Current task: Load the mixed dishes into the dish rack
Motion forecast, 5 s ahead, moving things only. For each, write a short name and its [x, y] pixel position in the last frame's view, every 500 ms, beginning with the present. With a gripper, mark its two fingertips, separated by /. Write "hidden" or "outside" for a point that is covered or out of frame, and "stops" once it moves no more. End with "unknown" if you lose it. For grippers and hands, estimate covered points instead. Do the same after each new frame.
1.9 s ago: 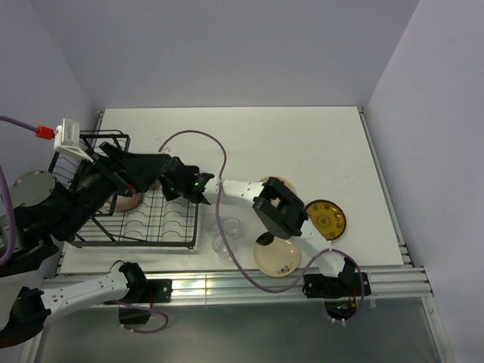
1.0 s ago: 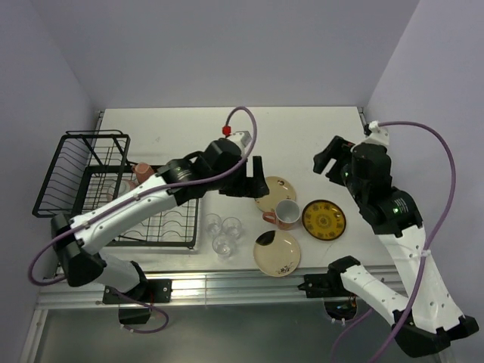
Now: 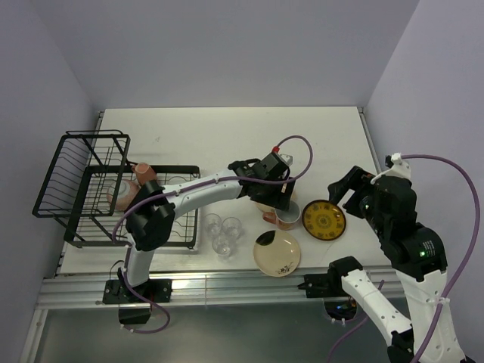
pink floral mug: [285, 216] [285, 216] [286, 216] [275, 177] [258, 127] [244, 98] [241, 102] [234, 97] [242, 102] [201, 144] [159, 186]
robot's left gripper: [267, 203]/[287, 209] [274, 207]/[284, 211] [277, 210]/[281, 211] [270, 187]/[270, 187] [246, 112]/[246, 112] [237, 107]/[237, 107] [237, 112]/[237, 112] [237, 122]/[227, 105] [206, 156]/[204, 133] [104, 145]/[107, 143] [92, 136]/[94, 137]
robot's right gripper: [331, 185]/[353, 195] [331, 185]/[353, 195] [331, 186]/[353, 197] [330, 185]/[354, 194] [293, 173]/[310, 170] [266, 129]/[272, 124] [243, 120]/[244, 117] [233, 118]/[233, 117] [245, 117]/[247, 116] [193, 166]/[196, 165] [167, 198]/[169, 196]

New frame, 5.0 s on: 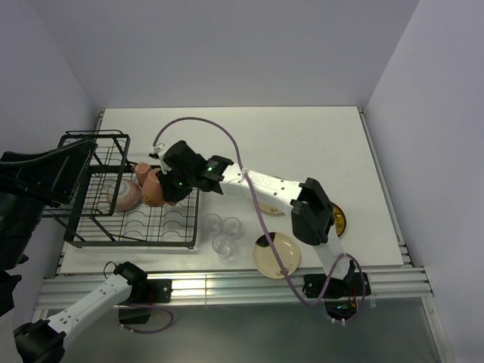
pink floral mug: [156, 189] [151, 205] [144, 208] [138, 211] stops
robot's left gripper: [92, 136]/[94, 137] [94, 135]/[96, 136] [93, 136]/[93, 138] [95, 139]/[95, 140] [133, 138]/[145, 133] [188, 178]/[211, 173] [199, 198]/[219, 203] [210, 205]/[222, 211] [223, 219]/[236, 226] [226, 216]/[238, 223] [229, 219]/[232, 222]
robot's right gripper: [166, 199]/[168, 197] [157, 215]/[159, 212] [151, 218]/[154, 216] [143, 225]/[156, 213] [173, 192]/[190, 184] [281, 173]/[300, 176] [294, 194]/[312, 198] [298, 196]/[315, 199] [302, 197]/[320, 201] [306, 199]/[325, 202] [305, 199]/[325, 202]

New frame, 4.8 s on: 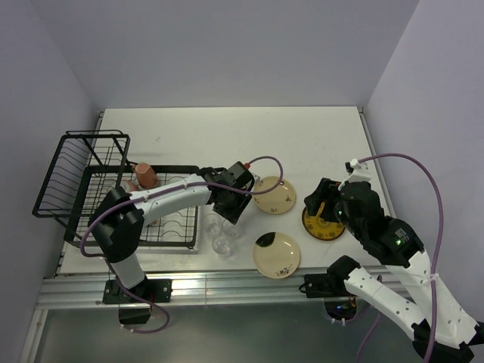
clear drinking glass: [232, 228] [243, 219] [244, 147] [244, 147] [245, 141] [244, 139] [240, 128] [213, 136] [187, 177] stops
robot's left gripper: [227, 217]/[235, 223] [236, 212]/[236, 212] [234, 143]/[234, 143] [230, 144]/[230, 144] [231, 136]/[231, 136] [232, 136]/[232, 136] [206, 139]/[227, 142] [138, 160]/[163, 156] [136, 172]/[161, 168] [143, 173]/[167, 170] [144, 174]/[169, 171]
robot's right gripper: [306, 198]/[326, 202] [301, 195]/[321, 199] [268, 183]/[280, 194] [266, 135]/[258, 155] [261, 122]/[252, 143] [251, 123]/[245, 140] [241, 117]/[242, 129] [206, 128]/[218, 131] [180, 172]/[193, 167] [175, 174]/[187, 168] [177, 177]/[189, 170]

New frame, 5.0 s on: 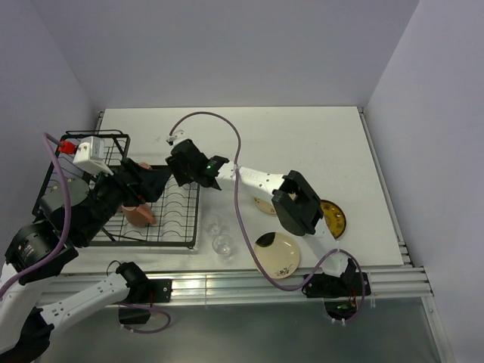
clear drinking glass: [213, 225] [213, 225] [213, 225] [213, 225] [213, 225] [213, 225] [213, 225] [226, 200] [232, 165] [229, 152] [224, 144]
robot's left gripper: [144, 174]/[169, 171] [149, 175]/[175, 172] [153, 178]/[179, 176] [191, 192]/[217, 195] [209, 210]/[226, 213] [217, 221]/[233, 222] [217, 223]/[231, 224] [232, 207]/[232, 207] [234, 154]/[234, 154] [228, 150]/[228, 150] [224, 146]/[224, 146]
robot's right gripper: [178, 177]/[189, 170] [181, 177]/[193, 170] [181, 179]/[199, 169] [270, 142]/[292, 148] [303, 186]/[325, 193] [305, 189]/[327, 196] [310, 189]/[332, 196] [297, 193]/[319, 198] [265, 176]/[273, 186] [245, 138]/[247, 152] [232, 137]/[233, 144]

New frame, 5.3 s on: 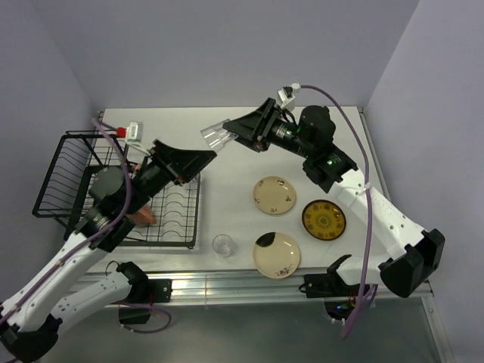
clear drinking glass: [219, 135] [192, 176] [183, 193] [185, 193] hidden [188, 191] hidden hidden [188, 191] stops
clear drinking glass: [223, 245] [223, 245] [223, 245] [223, 245] [223, 245] [223, 245] [223, 245] [223, 245] [223, 245] [227, 234] [233, 186]
robot's left gripper: [207, 155]/[214, 152] [138, 183]/[152, 174] [133, 191]/[149, 182] [136, 195]/[152, 187] [143, 200]/[159, 192] [159, 201]/[177, 193] [184, 215]/[207, 209] [211, 232]/[236, 232] [222, 241]/[246, 242] [233, 246]/[234, 246] [235, 173]/[235, 173]
robot's right gripper: [225, 125]/[229, 133] [183, 159]/[196, 158] [175, 197]/[187, 189] [176, 196]/[187, 187] [179, 193]/[191, 185] [184, 198]/[205, 184] [242, 148]/[269, 150] [298, 193]/[322, 201] [302, 199]/[327, 207] [303, 199]/[328, 207] [272, 195]/[294, 198]

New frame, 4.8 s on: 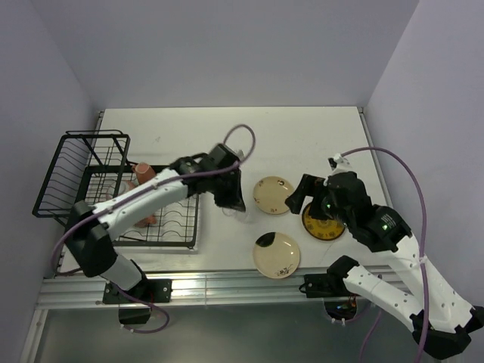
clear drinking glass: [236, 212] [229, 165] [224, 169] [211, 163] [195, 184] [184, 214] stops
robot's left gripper: [243, 209]/[243, 209] [229, 169]/[229, 169] [219, 165]/[219, 165] [211, 173]/[209, 168] [148, 179]/[159, 173] [135, 197]/[148, 189] [141, 193]/[156, 185] [140, 192]/[155, 184] [143, 187]/[162, 178] [186, 178]/[209, 171] [224, 183]/[248, 179]
robot's right gripper: [286, 200]/[311, 205] [252, 170]/[265, 178] [227, 157]/[235, 168] [215, 157]/[220, 163] [183, 170]/[196, 169] [178, 212]/[191, 206] [176, 211]/[189, 204] [177, 213]/[189, 205] [173, 210]/[195, 197] [254, 174]/[279, 174] [276, 210]/[299, 212]

